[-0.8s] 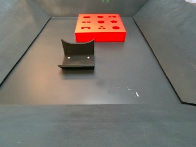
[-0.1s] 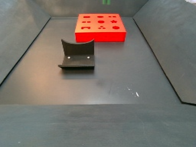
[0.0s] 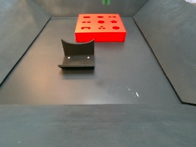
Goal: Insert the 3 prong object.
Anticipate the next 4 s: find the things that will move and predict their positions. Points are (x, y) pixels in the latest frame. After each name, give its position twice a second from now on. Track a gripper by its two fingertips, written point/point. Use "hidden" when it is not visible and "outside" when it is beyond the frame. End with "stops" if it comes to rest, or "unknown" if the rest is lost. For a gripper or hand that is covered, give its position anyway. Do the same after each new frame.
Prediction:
green three-prong object: (106, 2) (105, 2) (103, 6) (101, 10) (99, 10) (99, 12) (101, 14) stops
gripper: outside outside outside outside outside outside (96, 1)/(105, 0) (96, 4)/(106, 2) (97, 6)/(107, 4)

